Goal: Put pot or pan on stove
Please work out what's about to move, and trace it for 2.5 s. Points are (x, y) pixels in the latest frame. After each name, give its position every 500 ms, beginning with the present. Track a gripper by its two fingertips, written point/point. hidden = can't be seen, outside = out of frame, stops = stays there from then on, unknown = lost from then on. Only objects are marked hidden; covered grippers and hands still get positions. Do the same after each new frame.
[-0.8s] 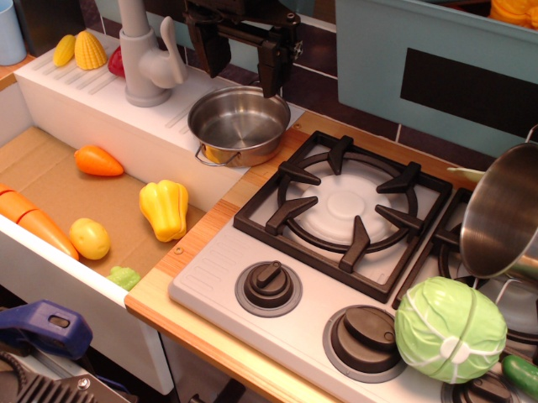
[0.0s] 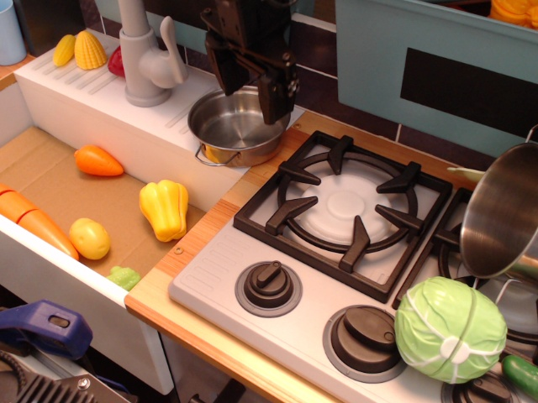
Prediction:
small steel pot: (240, 126) (240, 126) (237, 125) (248, 120) (259, 116) (268, 112)
black robot gripper: (229, 93)/(270, 123) (234, 122)/(273, 152) (242, 124)/(275, 149) (265, 125)/(290, 147) (287, 126)/(304, 144) (305, 127)/(316, 143)

